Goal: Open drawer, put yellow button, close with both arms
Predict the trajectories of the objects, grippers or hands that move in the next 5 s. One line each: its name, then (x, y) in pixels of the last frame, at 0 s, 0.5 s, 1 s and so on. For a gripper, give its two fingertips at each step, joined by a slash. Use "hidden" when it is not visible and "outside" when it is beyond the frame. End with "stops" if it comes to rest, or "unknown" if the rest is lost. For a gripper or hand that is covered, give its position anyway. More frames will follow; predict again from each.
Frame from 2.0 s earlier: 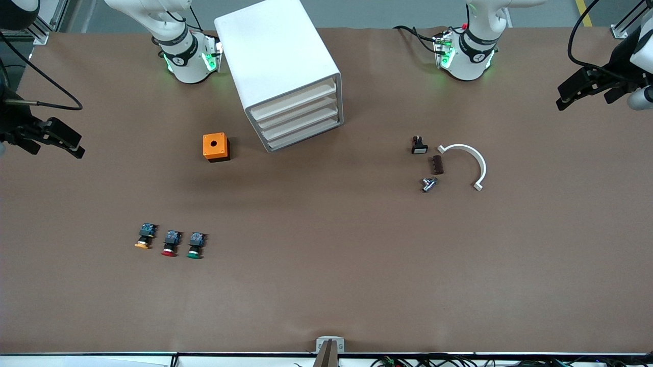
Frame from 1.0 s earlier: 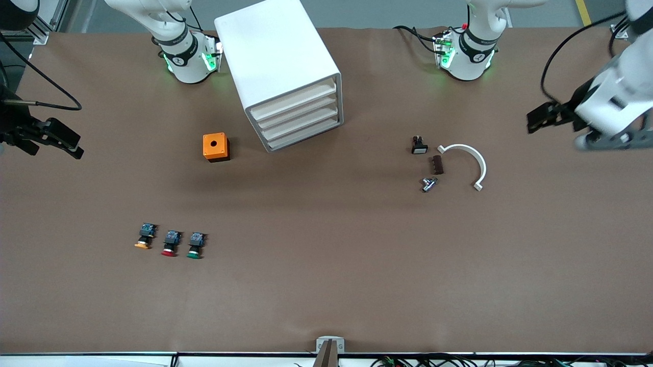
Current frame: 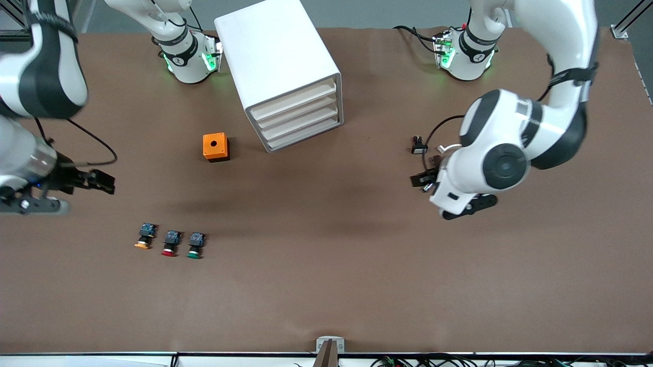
yellow push button: (146, 236) (146, 236) (146, 236) (146, 235) (147, 235) (148, 235) (147, 232) (157, 215) (178, 193) (207, 177) (243, 162)
white drawer: (282, 71) (282, 71) (282, 71) (282, 71) (282, 71) (282, 71) (282, 71) (282, 72) (285, 79) (300, 107) (301, 109)
robot's left gripper: (417, 178)/(448, 168) (370, 176)/(394, 157) (339, 166)/(352, 140) (326, 148)/(329, 120) (317, 139)/(313, 113) (312, 126)/(306, 102) (307, 114)/(302, 97) (304, 107)/(301, 99) (306, 108)/(305, 105) (325, 138)/(325, 135) (331, 147)/(328, 135)
robot's right gripper: (74, 191)/(112, 191) (102, 214)/(134, 214) (119, 226)/(147, 227) (132, 229)/(157, 232) (137, 231)/(153, 233) (144, 229)/(156, 230) (145, 228)/(157, 229) (156, 209)/(169, 211) (177, 186)/(190, 191) (208, 170)/(220, 178) (245, 151)/(256, 161)

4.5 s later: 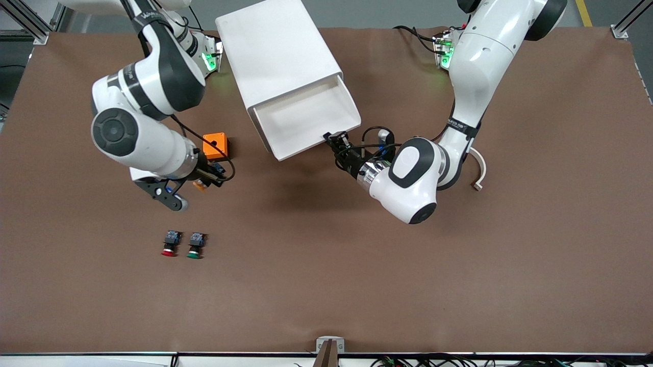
yellow push button: (208, 176) (244, 161) (280, 146) (305, 136) (309, 136) (311, 136) (311, 136) (311, 136) (311, 136) (311, 136) (305, 122)
white drawer: (301, 108) (301, 109) (300, 110) (300, 110) (300, 110) (300, 110) (300, 110) (300, 110) (300, 110) (300, 110) (293, 96)
robot's left gripper: (326, 138)/(325, 135) (331, 147)/(328, 135) (364, 174)/(360, 150) (391, 191)/(387, 163) (406, 199)/(408, 170) (398, 206)/(406, 177) (386, 202)/(406, 178) (374, 192)/(401, 176) (354, 182)/(385, 177) (329, 164)/(359, 163) (310, 145)/(339, 140)
robot's right gripper: (209, 170)/(221, 177) (247, 150)/(257, 160) (285, 137)/(292, 148) (313, 126)/(319, 137) (313, 125)/(319, 139) (274, 134)/(292, 159) (193, 152)/(219, 173) (110, 160)/(141, 177) (43, 151)/(79, 163) (28, 147)/(68, 152) (26, 149)/(66, 153)

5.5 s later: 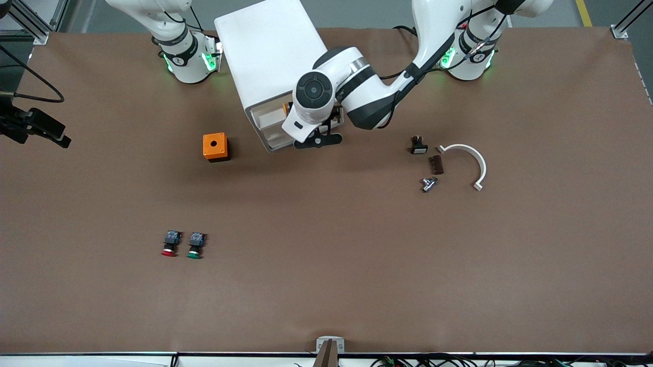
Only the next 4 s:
robot's left gripper: (298, 122)/(327, 118) (295, 112)/(323, 106) (313, 140)/(342, 133) (383, 200)/(412, 184) (468, 207)/(503, 193) (519, 181)/(561, 171) (564, 132)/(611, 129) (551, 104)/(597, 102) (544, 106)/(589, 104)

